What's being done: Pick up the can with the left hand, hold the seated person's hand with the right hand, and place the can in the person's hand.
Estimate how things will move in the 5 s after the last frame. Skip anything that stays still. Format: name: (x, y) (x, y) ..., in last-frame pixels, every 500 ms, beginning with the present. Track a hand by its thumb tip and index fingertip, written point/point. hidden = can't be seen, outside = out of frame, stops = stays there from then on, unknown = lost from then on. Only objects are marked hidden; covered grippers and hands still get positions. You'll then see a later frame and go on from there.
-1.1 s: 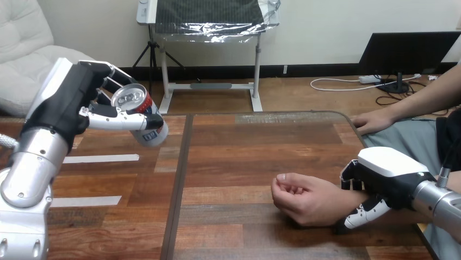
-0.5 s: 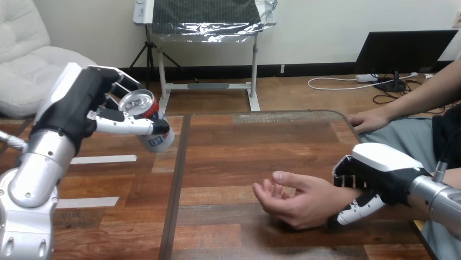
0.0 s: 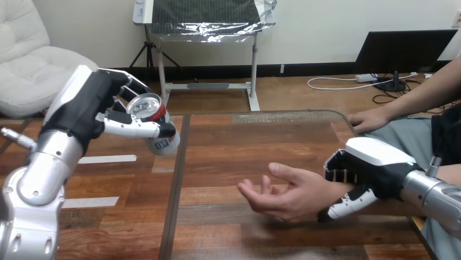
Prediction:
red and white drink can: (153, 124) (169, 130) (186, 137) (201, 143) (211, 145) (215, 143) (218, 142) (223, 144) (226, 144) (226, 140) (225, 139)
left robot hand: (174, 130)/(158, 100) (188, 136)/(174, 105) (203, 144)/(190, 112) (218, 152)/(206, 121) (229, 156)/(218, 124) (232, 154)/(223, 122) (236, 154)/(227, 122) (240, 155)/(231, 121) (243, 156)/(235, 122) (248, 147)/(241, 115) (251, 139)/(240, 112)
right robot hand: (319, 217)/(328, 182) (305, 213)/(315, 177) (289, 209)/(299, 173) (275, 203)/(285, 169) (265, 201)/(275, 167) (262, 201)/(272, 168) (261, 202)/(272, 169) (264, 203)/(274, 170) (266, 206)/(277, 171) (265, 202)/(277, 166) (263, 192)/(268, 157)
human hand on the left: (269, 167)/(238, 185) (260, 155)/(220, 184) (249, 144)/(199, 185) (235, 131)/(193, 171) (229, 123)/(192, 159) (233, 120)/(193, 156) (236, 120)/(195, 155) (241, 121)/(200, 154) (244, 122)/(205, 156) (244, 119)/(205, 155) (244, 117)/(204, 155)

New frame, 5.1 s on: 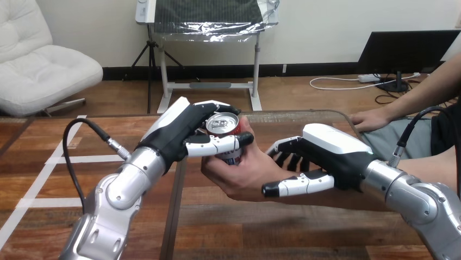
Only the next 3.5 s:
red and white drink can: (225, 139) (231, 141) (235, 146) (235, 149) (235, 150) (236, 146) (238, 148) (240, 149)
left robot hand: (252, 137)/(239, 112) (245, 126)/(231, 108) (243, 124)/(230, 107) (231, 116)/(221, 104) (215, 102)/(211, 93) (197, 81)/(205, 75) (176, 68)/(190, 58) (148, 64)/(174, 52)
right robot hand: (263, 190)/(266, 155) (263, 190)/(262, 150) (267, 189)/(264, 145) (273, 173)/(270, 127) (288, 154)/(281, 109) (308, 134)/(291, 96) (341, 128)/(300, 91) (366, 133)/(302, 88)
human hand on the left: (243, 116)/(204, 155) (249, 120)/(210, 149) (251, 123)/(215, 150) (252, 126)/(216, 152) (254, 127)/(217, 153) (254, 124)/(217, 149) (256, 125)/(218, 151) (258, 126)/(220, 153)

